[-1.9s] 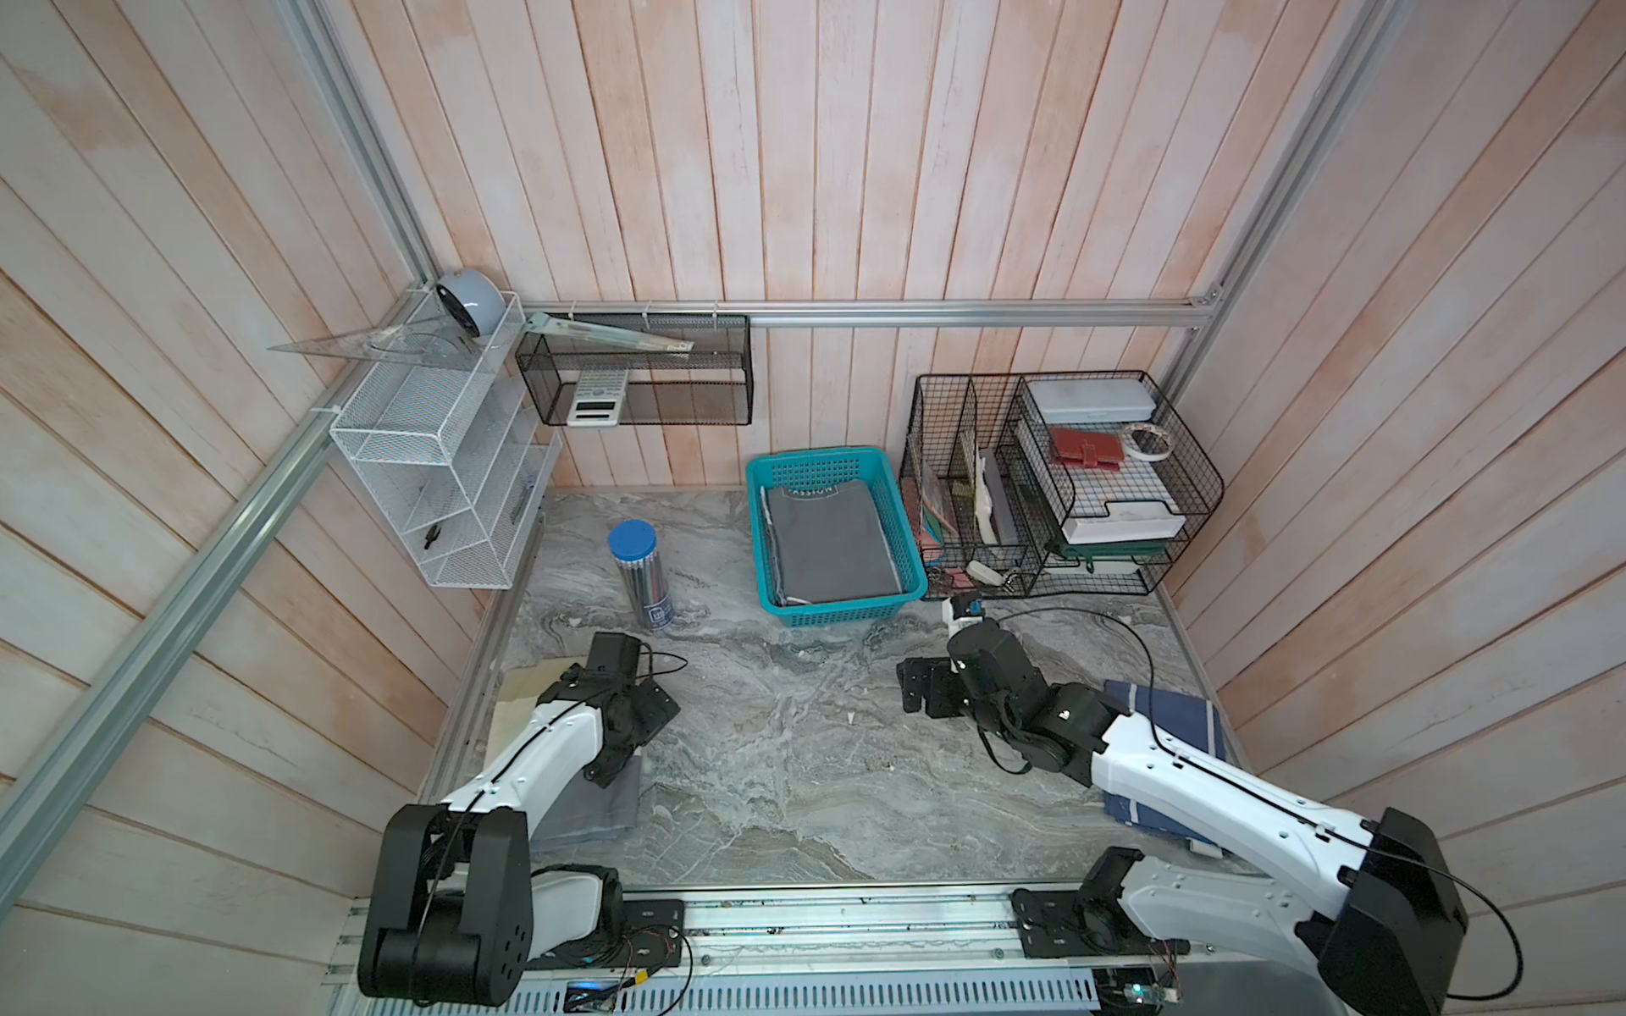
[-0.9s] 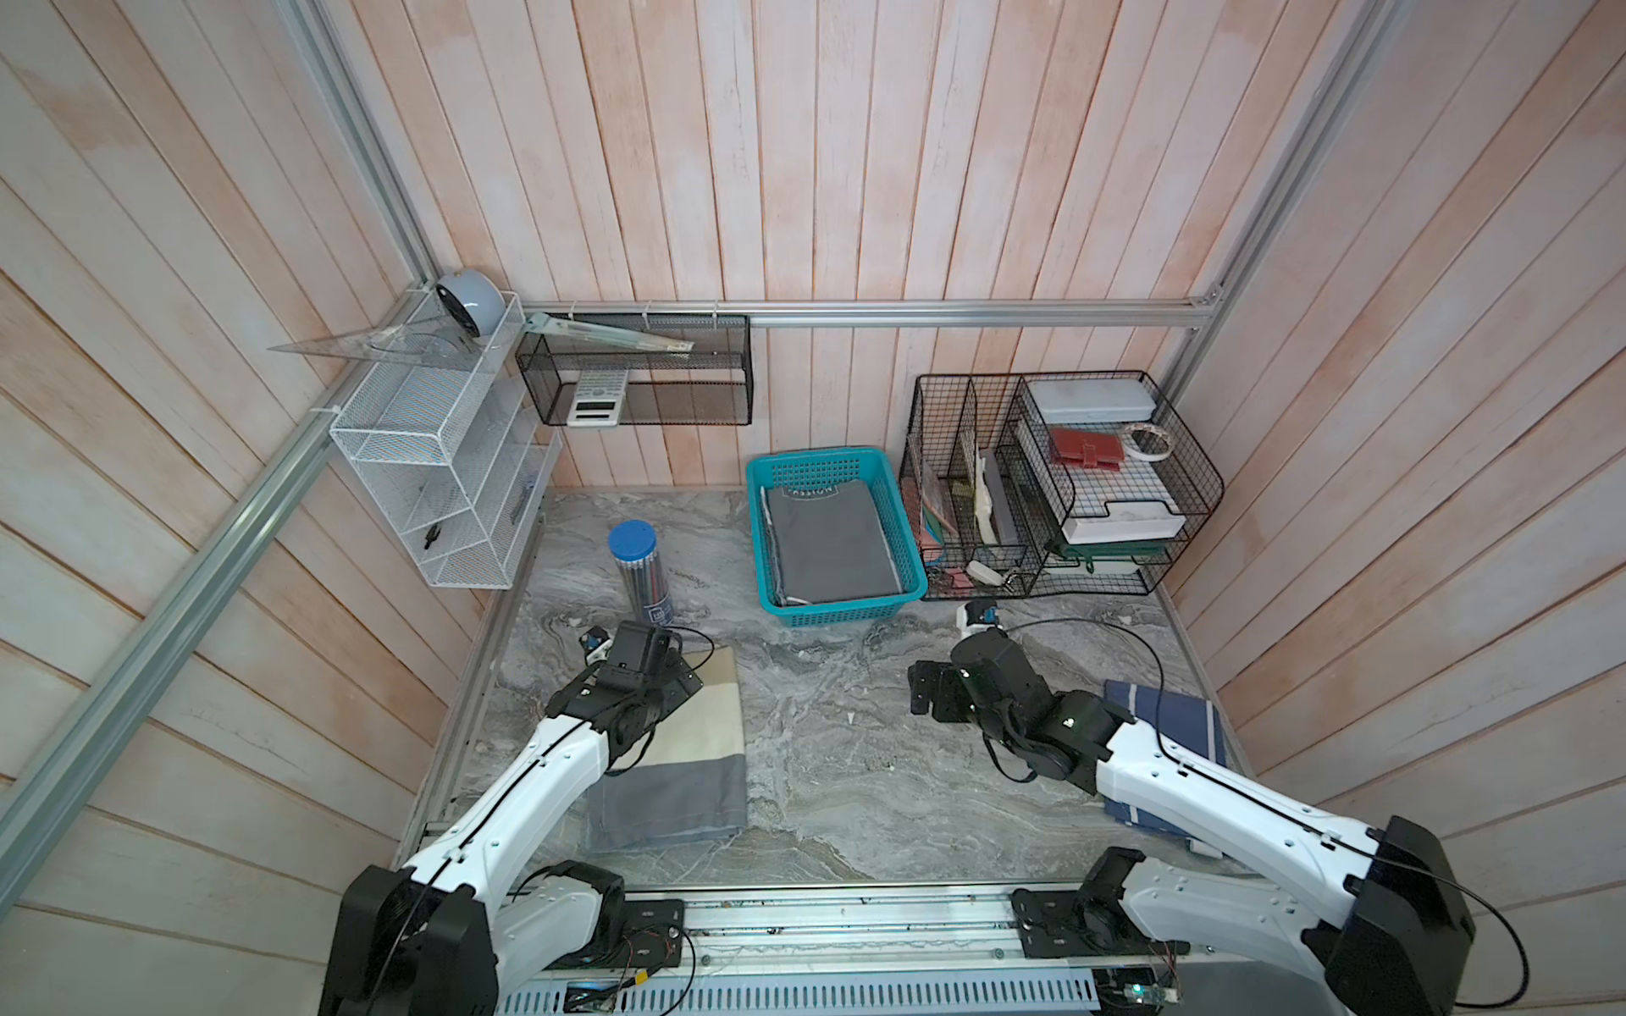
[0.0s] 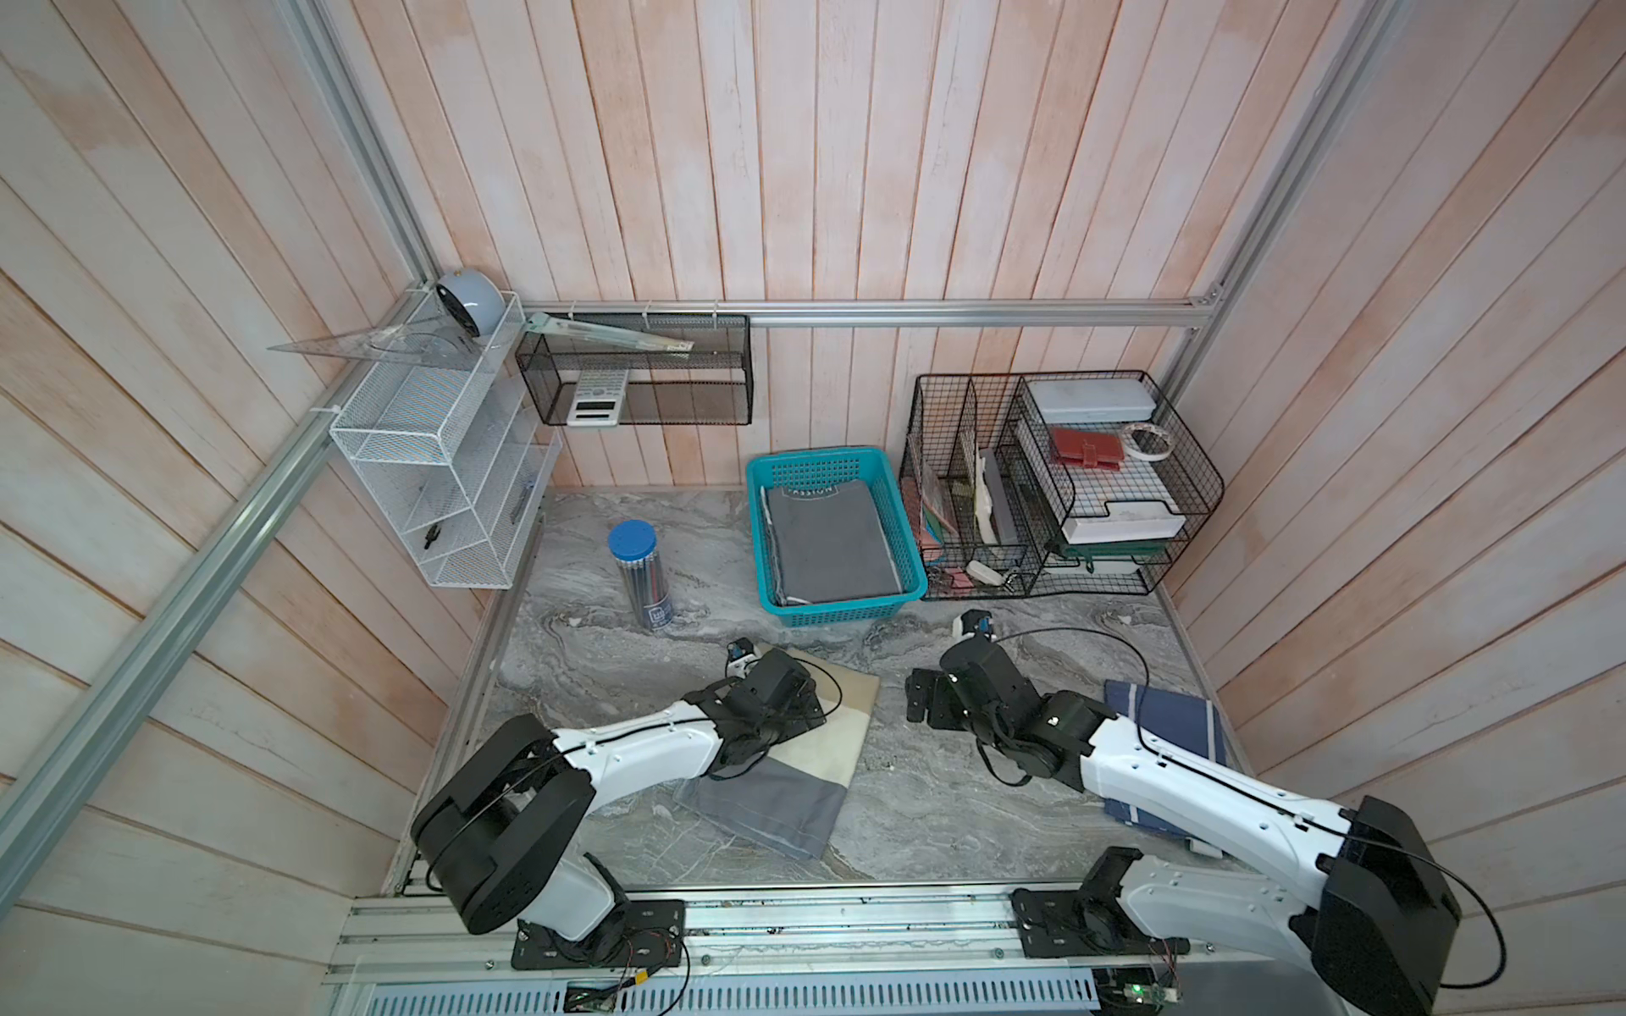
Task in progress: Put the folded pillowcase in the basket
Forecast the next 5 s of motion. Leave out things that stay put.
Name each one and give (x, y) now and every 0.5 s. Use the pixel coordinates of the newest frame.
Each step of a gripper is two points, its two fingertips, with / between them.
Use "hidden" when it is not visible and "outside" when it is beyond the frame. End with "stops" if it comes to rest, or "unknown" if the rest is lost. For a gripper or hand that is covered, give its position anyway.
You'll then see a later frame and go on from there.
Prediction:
beige and grey folded pillowcase: (783, 749) (790, 749) (805, 747) (842, 742) (847, 742) (850, 742) (855, 743) (853, 737) (842, 690) (836, 590) (841, 514)
robot's left gripper: (760, 729)/(815, 705) (687, 712)/(740, 677) (698, 758)/(751, 727) (758, 774)/(803, 756) (741, 734)/(785, 715) (781, 718)/(815, 706) (808, 734)/(824, 730) (807, 723)/(812, 721) (788, 688)/(793, 686) (781, 572)/(786, 569) (795, 505)/(799, 503)
robot's right gripper: (907, 683)/(968, 689) (829, 735)/(886, 725) (798, 748)/(853, 734) (865, 710)/(920, 712) (890, 722)/(944, 726) (892, 734)/(932, 743) (897, 734)/(918, 739) (902, 728)/(906, 729) (892, 679)/(896, 680) (889, 566)/(893, 566) (886, 475)/(889, 475)

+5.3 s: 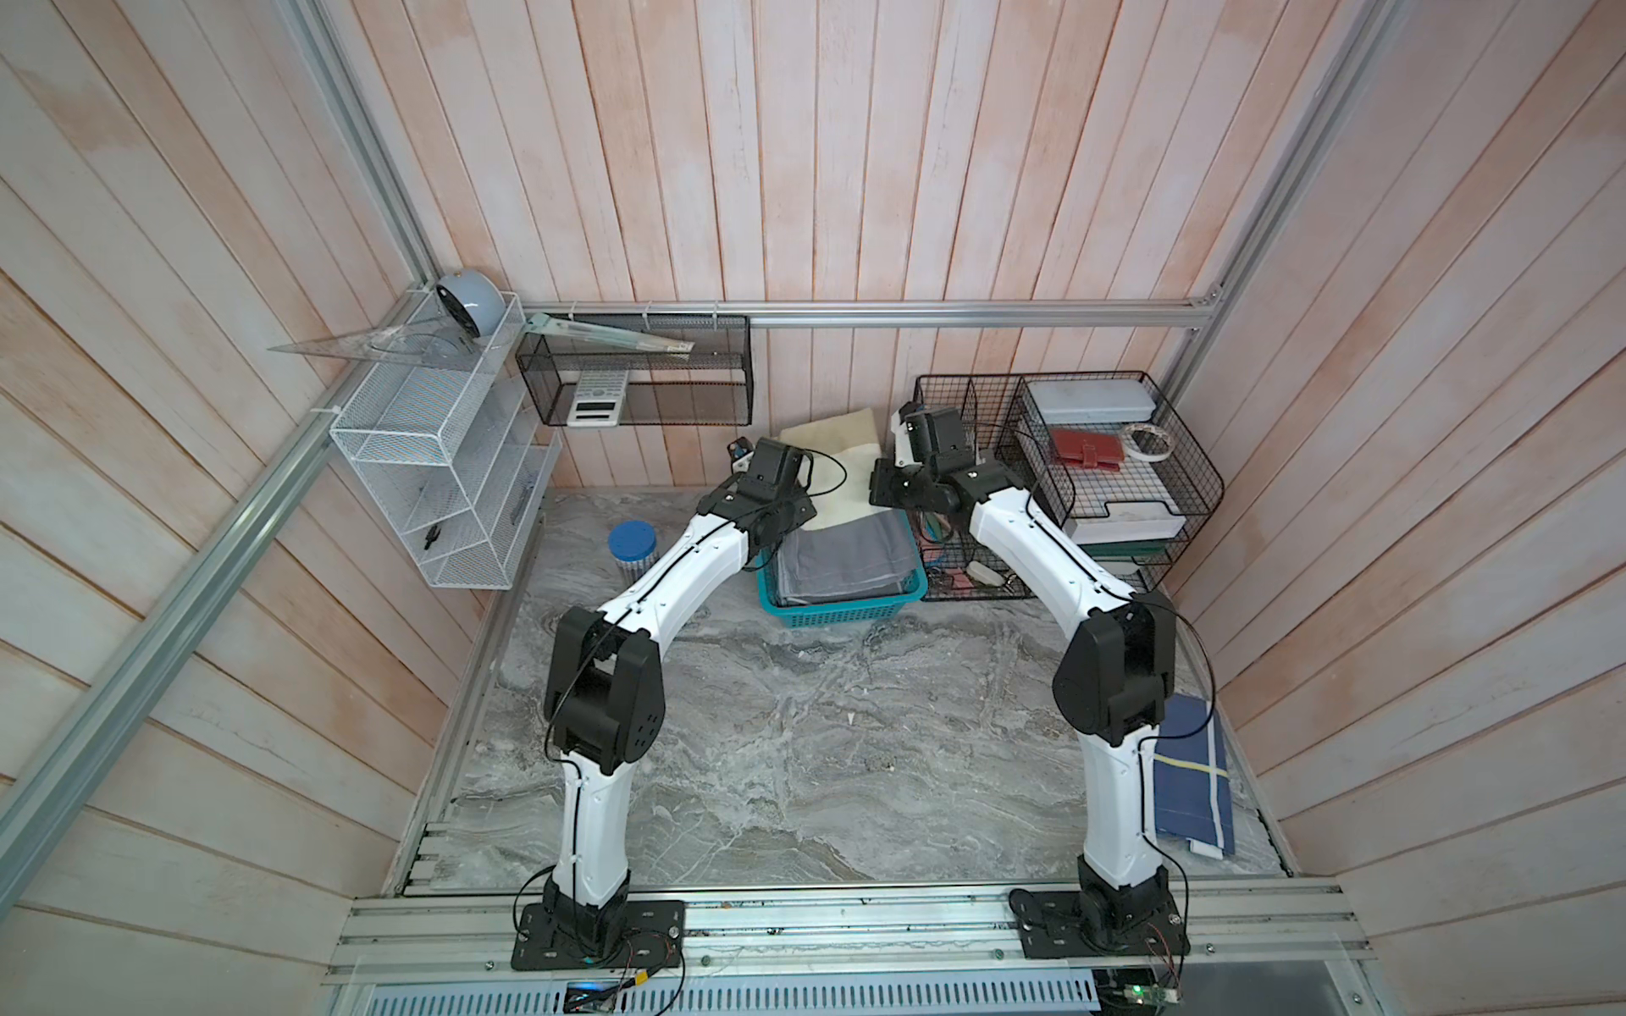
beige and grey folded pillowcase: (841, 511) (838, 525) (833, 533) (825, 540) stops
navy striped folded pillowcase: (1166, 765) (1166, 765) (1166, 765) (1166, 765) (1166, 765) (1166, 765) (1166, 765) (1162, 762) (1095, 729) (1014, 722) (999, 719)
robot's left gripper: (787, 508)/(790, 506) (785, 533)/(788, 531) (783, 537)/(789, 534) (753, 541)/(781, 527) (734, 543)/(769, 523) (688, 662)/(736, 639) (679, 696)/(733, 669) (680, 697)/(734, 670) (682, 695)/(735, 667) (689, 699)/(743, 672) (703, 706)/(756, 680)
robot's right gripper: (871, 482)/(874, 482) (863, 505)/(867, 506) (861, 513)/(865, 513) (872, 499)/(889, 501) (894, 522)/(919, 524) (1011, 623)/(1051, 637) (1086, 678)/(1136, 717) (1084, 703)/(1131, 748) (1019, 674)/(1064, 711) (936, 691)/(985, 717) (952, 706)/(1004, 729)

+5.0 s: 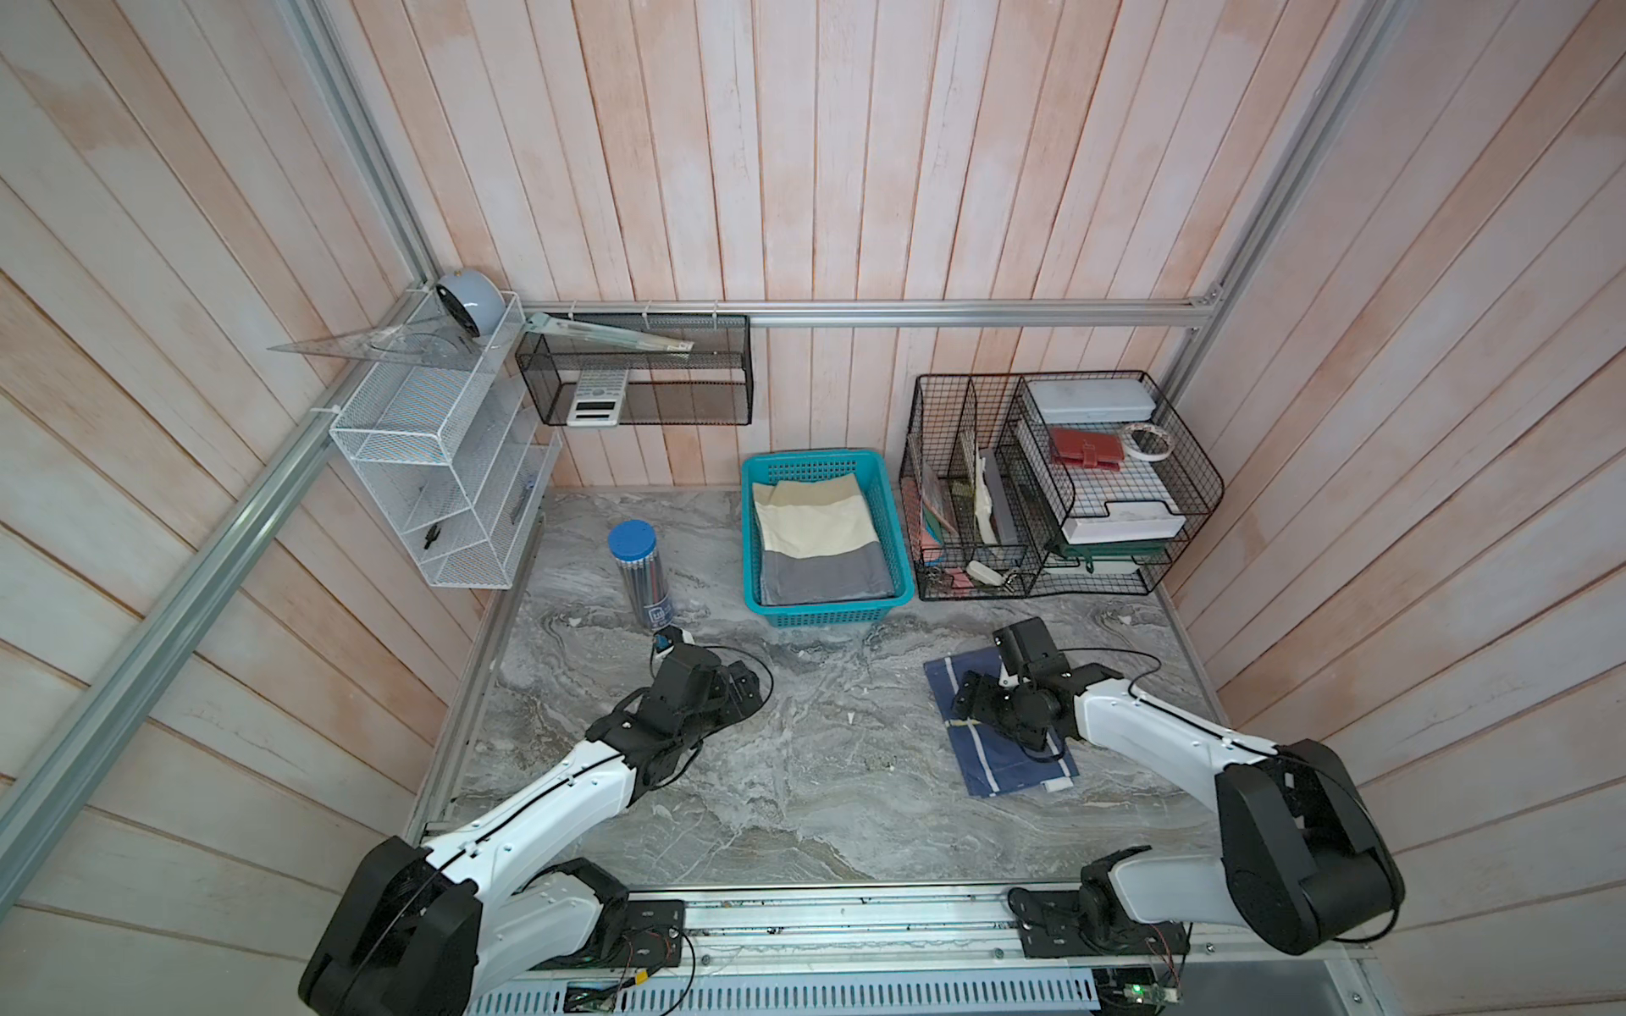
navy striped folded pillowcase: (999, 719) (922, 721) (922, 721) (879, 717) (877, 716) (873, 716) (868, 723) (860, 698) (837, 605) (823, 526) (823, 529)
robot's left gripper: (703, 706)/(756, 680) (720, 713)/(773, 688) (758, 713)/(814, 696) (752, 711)/(803, 694) (779, 709)/(822, 696) (807, 709)/(838, 700) (826, 704)/(829, 704) (818, 690)/(820, 690) (786, 590)/(789, 589) (775, 507)/(777, 506) (781, 516)/(783, 515)
robot's right gripper: (952, 706)/(1004, 729) (874, 713)/(923, 727) (939, 708)/(992, 725) (882, 720)/(931, 725) (913, 703)/(957, 715) (896, 695)/(929, 703) (895, 712)/(901, 713) (894, 700)/(897, 700) (873, 593)/(876, 593) (849, 503)/(852, 503) (846, 516)/(848, 516)

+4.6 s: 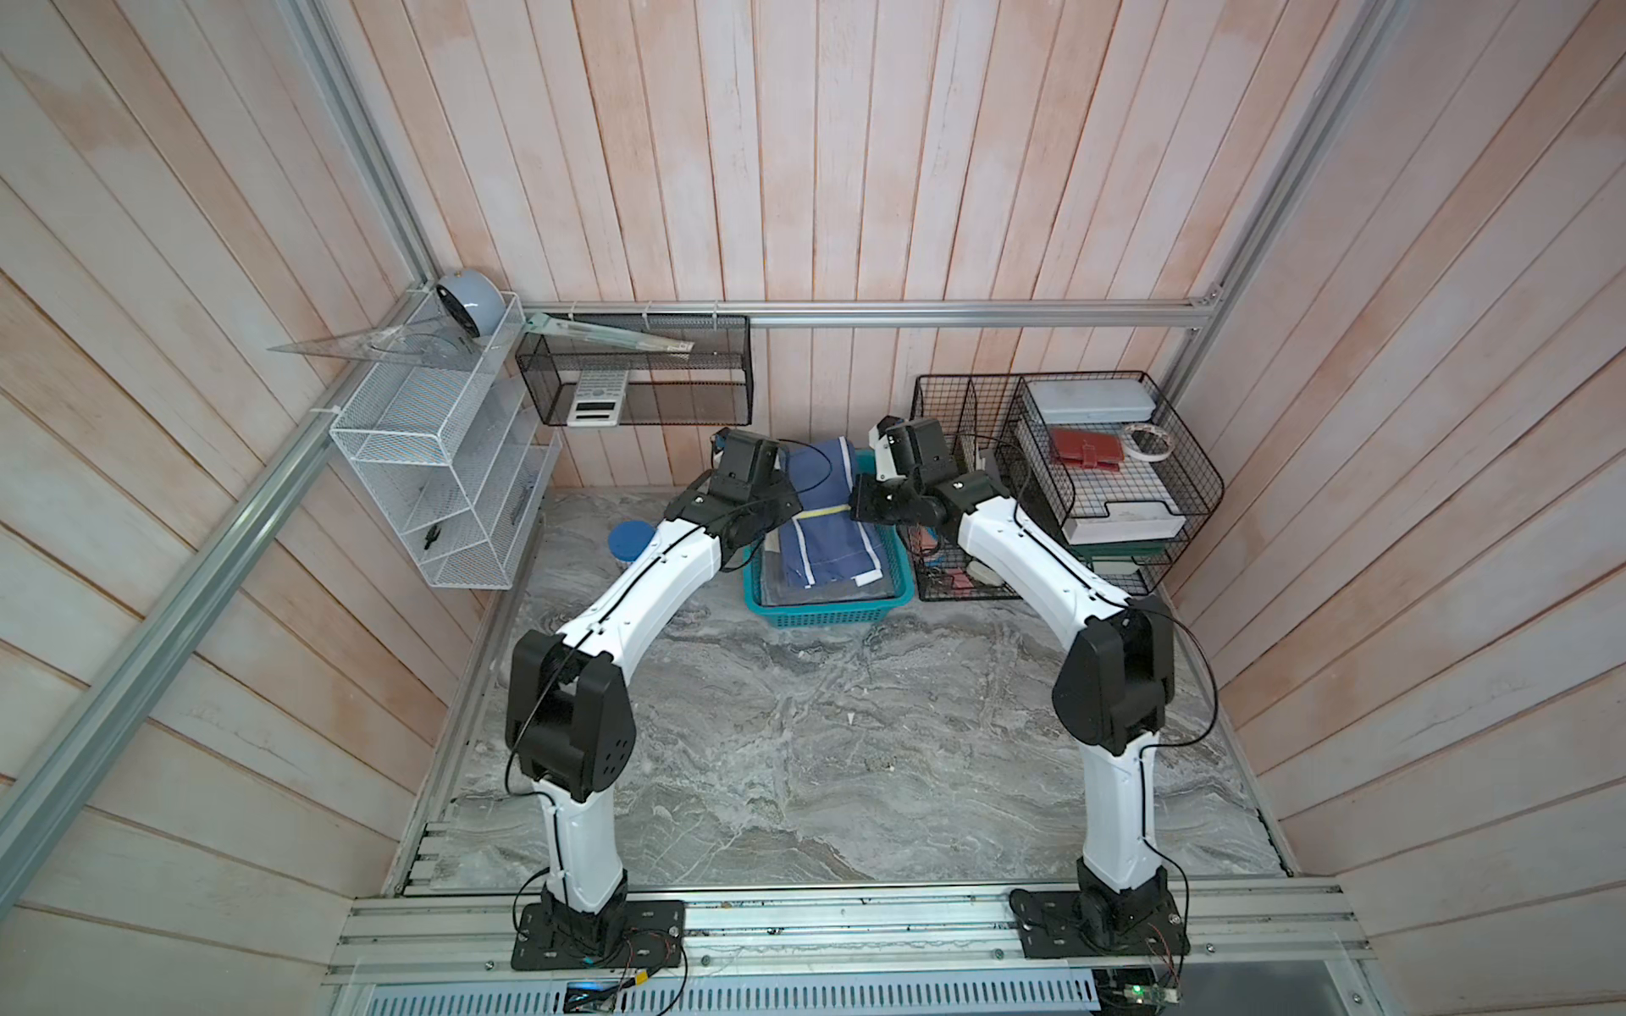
robot's left gripper: (779, 500)/(781, 499) (781, 521)/(783, 520) (750, 526)/(774, 514) (777, 521)/(802, 509) (764, 542)/(788, 531) (705, 547)/(761, 522) (604, 642)/(665, 613) (571, 646)/(639, 622) (562, 639)/(626, 619) (567, 624)/(628, 604) (571, 629)/(633, 610)
robot's right gripper: (850, 499)/(852, 500) (845, 522)/(848, 523) (854, 519)/(875, 522) (825, 512)/(846, 515) (839, 535)/(859, 539) (894, 534)/(935, 538) (991, 613)/(1057, 616) (1040, 628)/(1110, 643) (1036, 622)/(1101, 632) stops

